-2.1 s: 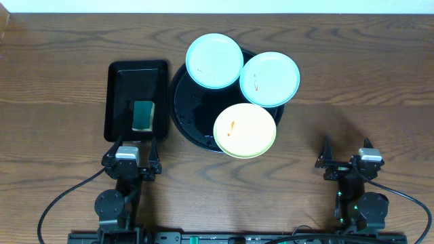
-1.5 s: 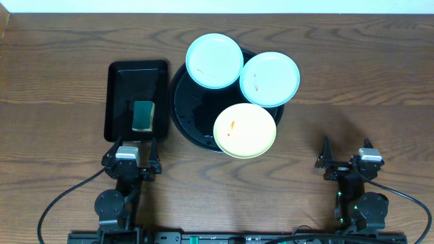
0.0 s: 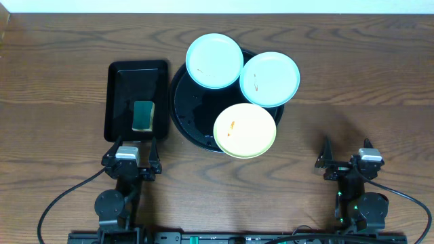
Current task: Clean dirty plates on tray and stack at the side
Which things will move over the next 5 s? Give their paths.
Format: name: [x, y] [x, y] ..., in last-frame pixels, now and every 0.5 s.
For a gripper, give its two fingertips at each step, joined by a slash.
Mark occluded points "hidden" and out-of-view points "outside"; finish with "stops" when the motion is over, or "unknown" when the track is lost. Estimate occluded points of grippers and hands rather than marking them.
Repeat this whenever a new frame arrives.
green and yellow sponge: [143, 116] [143, 116] [143, 116] [143, 116] [144, 116] [144, 112] [141, 102] [143, 108] [146, 114] [148, 115] [148, 109]
robot's left gripper: [122, 136]/[153, 139] [113, 128]/[148, 132] [118, 100]/[151, 101] [125, 108]/[155, 109] [136, 119]/[157, 119] [142, 119]/[149, 119] [139, 107]/[141, 107] [137, 115]/[156, 114] [135, 108]/[159, 108] [141, 114]/[158, 114] [146, 104]/[148, 104]

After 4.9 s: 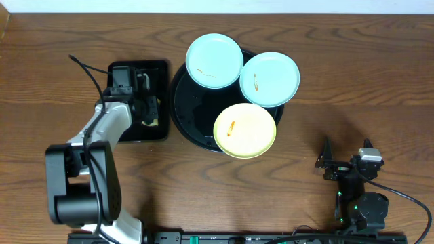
green and yellow sponge: [149, 112] [144, 102] [146, 114] [147, 117] [148, 117] [148, 117] [146, 115] [139, 102] [137, 92] [137, 92] [138, 101]
robot's left gripper: [148, 108]/[150, 108] [142, 101]/[144, 101] [136, 115]/[159, 113] [134, 125]/[157, 122] [128, 112]/[153, 110] [133, 120]/[157, 118] [145, 120]/[146, 120] [140, 108]/[142, 108] [139, 93]/[140, 93] [137, 95]/[139, 95] [139, 109]/[141, 109]
robot's right gripper: [326, 137]/[364, 140] [326, 137]/[364, 140] [326, 137]/[364, 140] [326, 137]/[364, 140] [326, 137]/[364, 140] [326, 137]/[364, 140] [326, 137]/[364, 140] [326, 137]/[364, 140] [322, 136]/[360, 135] [309, 114]/[345, 114] [287, 131]/[306, 132]

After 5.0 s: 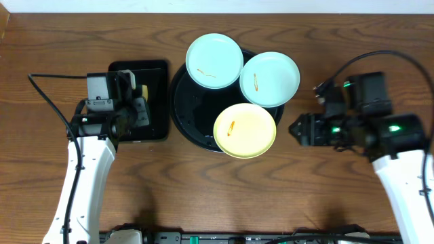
green and yellow sponge: [138, 101] [138, 105] [138, 105] [138, 105] [138, 106] [139, 104] [145, 99] [157, 98] [164, 100] [171, 102] [193, 109]
yellow plate: [245, 131] [245, 131] [245, 131] [243, 133] [241, 130] [240, 116] [242, 110] [241, 100] [243, 112] [245, 123] [247, 130]
robot's left gripper: [139, 108]/[141, 108] [139, 111]/[141, 111] [139, 111]/[141, 111] [139, 112]/[141, 111] [139, 112]/[141, 112] [139, 110]/[141, 110] [147, 99]/[149, 99] [155, 103]/[157, 103] [158, 104]/[160, 105] [163, 105]/[165, 105] [196, 112]/[197, 113]
robot's right gripper: [289, 129]/[308, 130] [277, 136]/[291, 139] [271, 133]/[281, 136] [268, 139]/[274, 140] [271, 136]/[271, 136] [270, 108]/[270, 108] [269, 101]/[269, 101] [266, 87]/[266, 87] [271, 108]/[271, 108] [276, 124]/[276, 124] [277, 132]/[277, 132]

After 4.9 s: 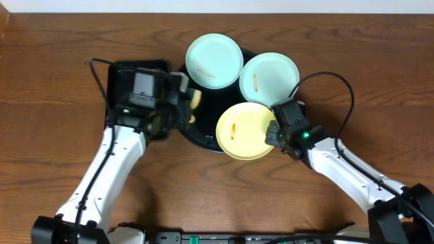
green and yellow sponge: [189, 106] [211, 117] [224, 124] [227, 120] [231, 128] [233, 129] [234, 129] [235, 130] [235, 130] [237, 129] [237, 127]
robot's left gripper: [189, 110]/[190, 110] [215, 127]/[217, 127] [224, 129]/[225, 130] [227, 125]/[228, 126] [231, 132]/[233, 133] [231, 135]/[233, 135] [232, 134]/[233, 134] [233, 134]/[235, 135] [234, 134]/[235, 135] [235, 132]/[237, 133] [235, 130]/[236, 130]

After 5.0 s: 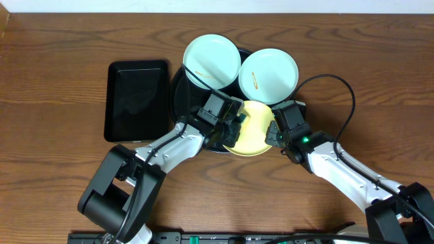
green and yellow sponge: [237, 127] [237, 124] [238, 120] [238, 116] [240, 107] [232, 97] [172, 91] [147, 101] [146, 111] stops
yellow plate: [248, 128] [248, 127] [249, 126] [249, 126] [248, 129] [246, 127] [241, 110] [233, 85] [236, 73] [245, 72] [305, 57]
robot's left gripper: [235, 130]/[236, 130] [235, 127]/[237, 128] [238, 121]/[239, 122] [237, 118]/[238, 119] [238, 110]/[239, 110] [243, 87]/[245, 87] [176, 74]/[178, 74] [143, 111]/[145, 111] [148, 116]/[150, 116] stops
robot's right gripper: [277, 131]/[277, 131] [277, 131]/[277, 131] [278, 130]/[278, 130] [278, 131]/[278, 131] [278, 131]/[278, 131] [277, 132]/[277, 132] [273, 120]/[273, 120] [263, 56]/[263, 56] [251, 56]/[251, 56] [256, 58]/[256, 58] [360, 53]/[360, 53]

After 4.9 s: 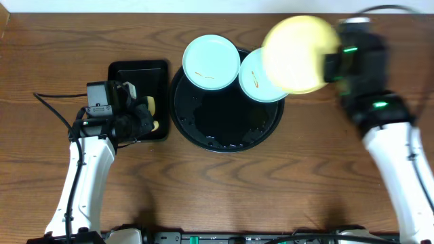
yellow plate: [301, 55] [328, 71] [344, 86] [341, 89] stops
light blue plate: [269, 74] [269, 74] [269, 74] [269, 74] [269, 74] [269, 74] [269, 74] [269, 75] [273, 77] [276, 80] [266, 90]
robot's right gripper: [345, 49]/[345, 49] [392, 76]/[392, 76] [373, 88]/[377, 91] [353, 77]/[371, 82] [292, 66]/[322, 56] [290, 68]/[310, 62] [290, 71]/[305, 67] [292, 67]/[306, 65] [291, 72]/[301, 70] [300, 68]/[300, 68] [302, 84]/[302, 84]

